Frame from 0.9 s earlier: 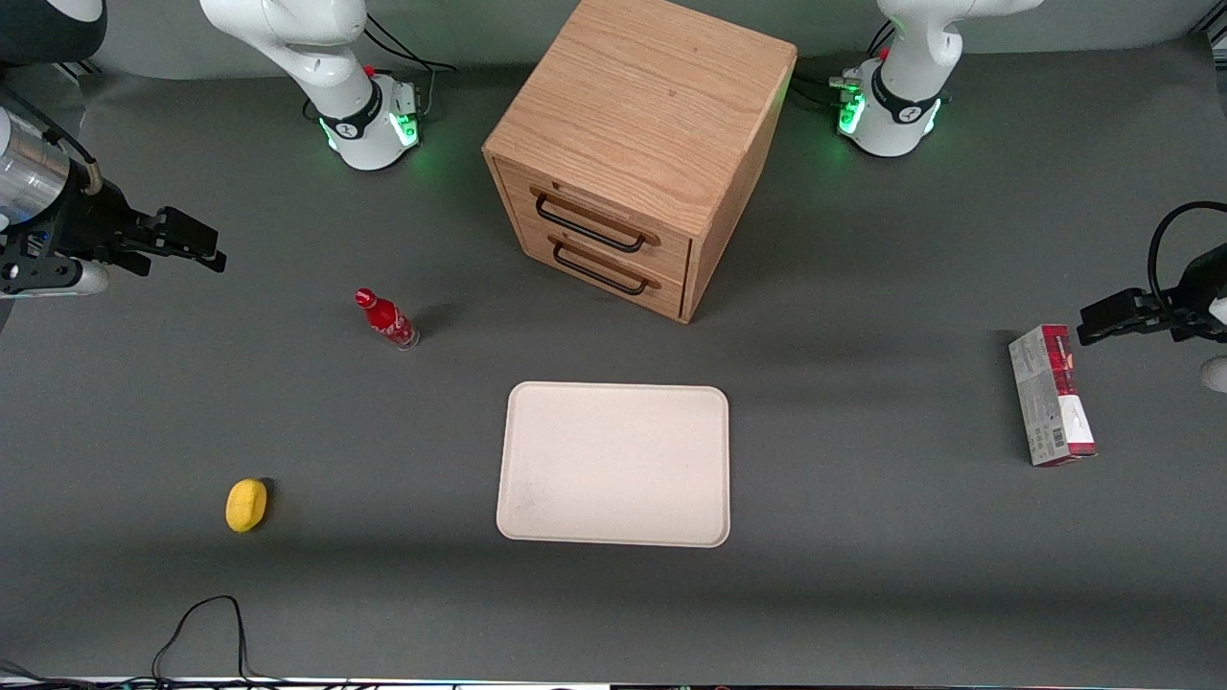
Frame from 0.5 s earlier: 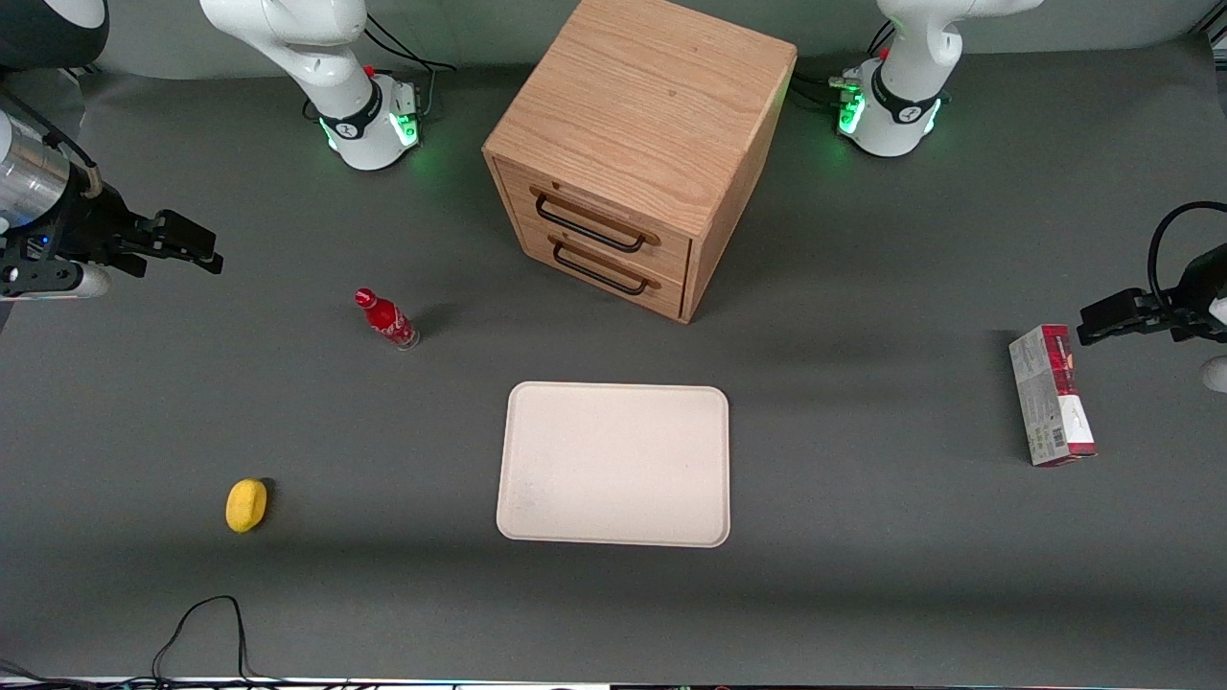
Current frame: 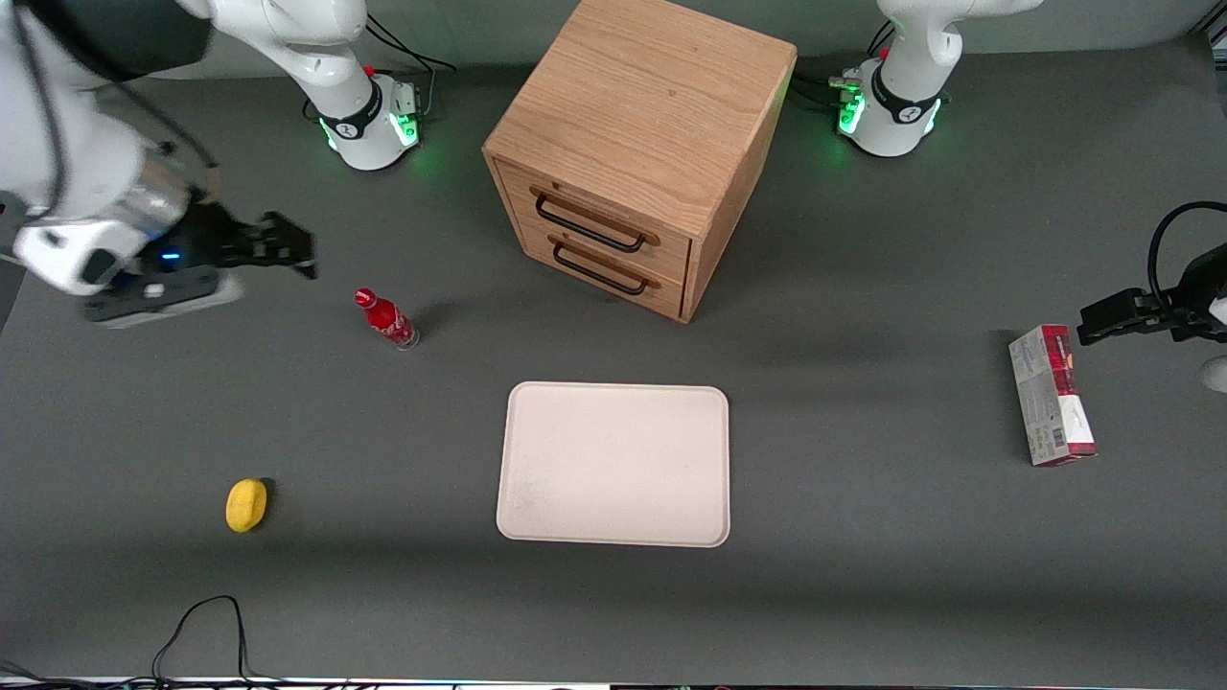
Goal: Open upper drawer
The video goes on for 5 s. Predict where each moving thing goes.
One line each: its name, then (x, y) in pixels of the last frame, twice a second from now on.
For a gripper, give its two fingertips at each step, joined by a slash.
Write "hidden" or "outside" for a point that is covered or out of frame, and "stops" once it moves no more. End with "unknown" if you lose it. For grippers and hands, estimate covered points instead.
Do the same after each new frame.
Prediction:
wooden upper drawer with black handle: (633, 151) (633, 151) (633, 151) (633, 151) (633, 151) (628, 160) (618, 178) (595, 217) (572, 257) (552, 292) (550, 295)
left gripper: (314, 272)/(309, 240) (537, 166)/(504, 137) (590, 154)/(557, 130) (599, 178)/(567, 158) (608, 204)/(575, 186) (604, 224)/(571, 207) (590, 247)/(557, 232) (553, 290)/(521, 275) (516, 333)/(485, 318) (479, 366)/(447, 350) (431, 402)/(395, 375)

